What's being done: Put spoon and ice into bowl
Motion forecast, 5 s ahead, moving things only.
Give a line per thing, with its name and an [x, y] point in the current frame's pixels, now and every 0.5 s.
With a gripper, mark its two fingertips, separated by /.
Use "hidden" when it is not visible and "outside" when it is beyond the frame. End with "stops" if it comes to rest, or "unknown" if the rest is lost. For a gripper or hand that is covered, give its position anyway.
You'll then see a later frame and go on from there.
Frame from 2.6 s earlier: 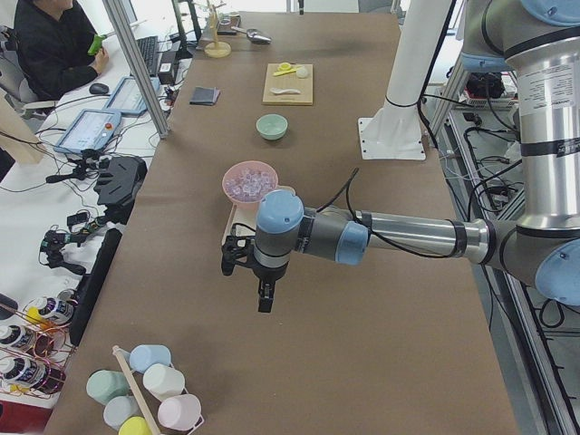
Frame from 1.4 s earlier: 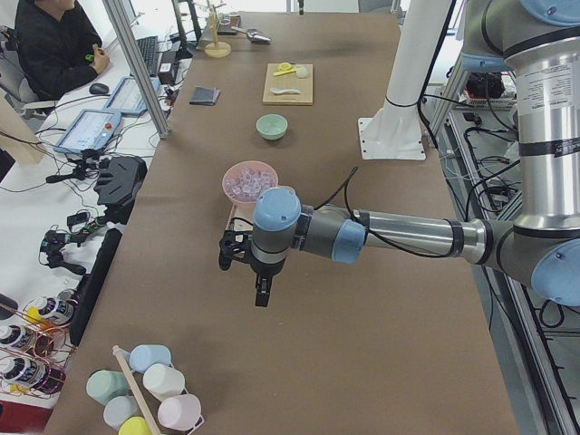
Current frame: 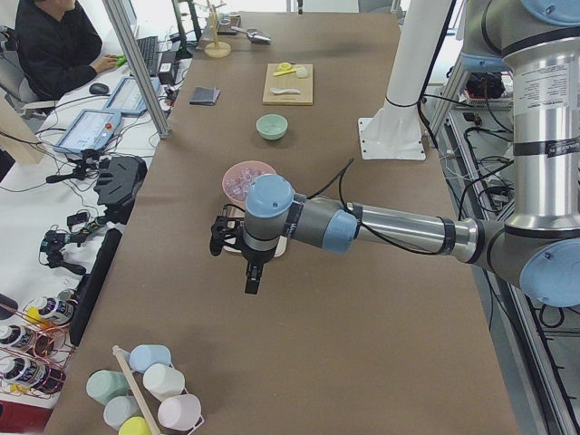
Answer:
robot's left gripper: [248, 285]/[254, 254] [235, 268]/[244, 238] [215, 230]/[230, 204] [214, 199]/[225, 175] [224, 174]/[233, 153] [240, 173]/[246, 154] [241, 180]/[248, 162] [245, 186]/[251, 172] [245, 189]/[250, 176] [246, 191]/[250, 180] [246, 192]/[250, 182]
robot's right gripper: [302, 15]/[301, 9] [297, 13]/[295, 7] [289, 10]/[286, 5] [286, 9]/[283, 5] [285, 10]/[283, 6] [281, 13]/[280, 10] [280, 24]/[280, 21] [279, 34]/[280, 29] [279, 39]/[280, 34] [279, 44]/[279, 39] [279, 44]/[279, 39]

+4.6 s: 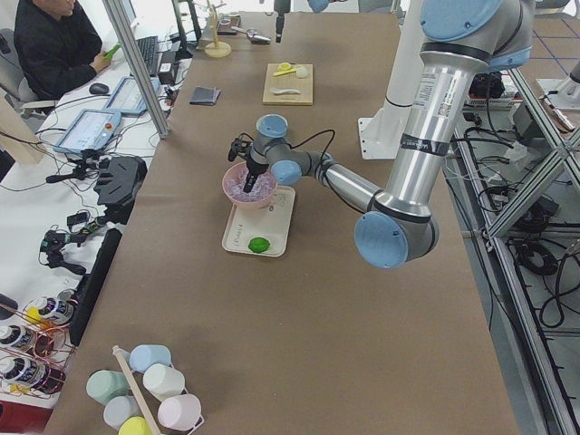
clear ice cube: [247, 190] [247, 190] [246, 185] [245, 178] [242, 165] [237, 148] [239, 142] [242, 138] [246, 133] [250, 131] [254, 129]
robot's left gripper: [246, 191]/[250, 180] [246, 192]/[250, 183] [247, 190]/[249, 185] [246, 180]/[248, 175] [241, 169]/[242, 164] [237, 149]/[239, 145] [236, 137]/[238, 133] [238, 137]/[240, 132] [245, 134]/[246, 129] [249, 130]/[251, 126] [253, 129]/[254, 125]
robot's right gripper: [279, 44]/[279, 39] [278, 44]/[279, 39] [279, 44]/[279, 39] [279, 44]/[280, 39] [281, 48]/[282, 43] [288, 69]/[289, 61] [292, 84]/[291, 75] [288, 92]/[288, 83] [286, 94]/[285, 87] stops

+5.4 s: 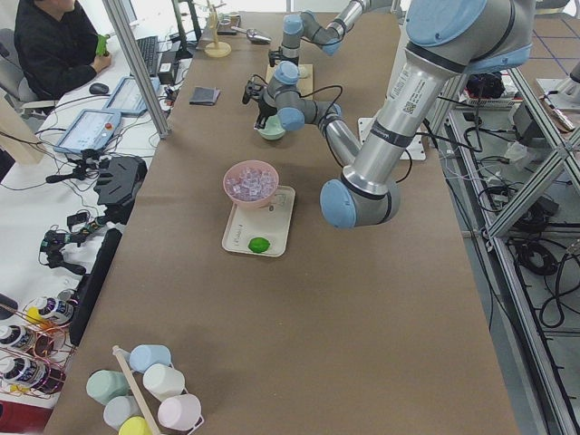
white spoon: hidden hidden hidden hidden hidden hidden [283, 112] [279, 116] [278, 120] [277, 123] [276, 125]
clear ice cube: [258, 128] [263, 126] [269, 124] [270, 126] [270, 130] [270, 132] hidden hidden hidden hidden [270, 132]
robot's left gripper: [257, 127]/[258, 123] [263, 122]/[265, 118] [268, 124]/[269, 119] [266, 123]/[269, 110] [246, 125]/[254, 109] [207, 157]/[220, 140] [187, 183]/[202, 165] [186, 190]/[201, 171] [185, 191]/[201, 173] [182, 220]/[202, 201] [199, 268]/[218, 243]
robot's right gripper: [289, 93]/[288, 91] [284, 84]/[284, 82] [279, 81]/[279, 79] [277, 83]/[277, 82] [277, 93]/[277, 92] [285, 108]/[284, 107] [282, 116]/[281, 114] [279, 119]/[278, 117] [277, 114]/[275, 104] [264, 76]/[262, 67] [257, 36]/[253, 29]

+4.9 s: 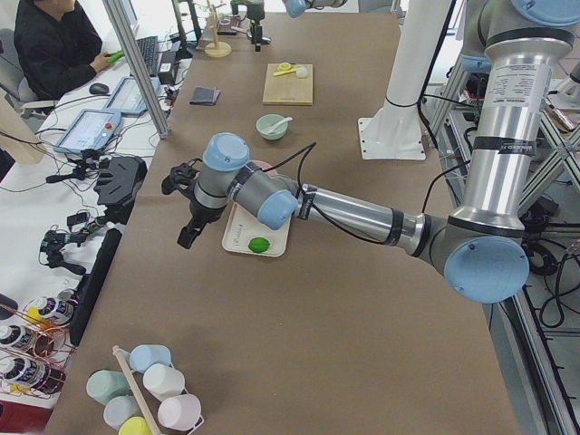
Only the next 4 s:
robot's left gripper: [192, 256]/[212, 232] [207, 291]/[225, 263] [216, 331]/[229, 298] [230, 317]/[237, 283] [235, 306]/[240, 272] [235, 305]/[241, 271] [241, 306]/[246, 272] stops
robot's right gripper: [257, 44]/[253, 37] [256, 31]/[253, 22] [263, 24]/[261, 16] [277, 21]/[277, 14] [287, 19]/[287, 11] [295, 11]/[296, 4] stops

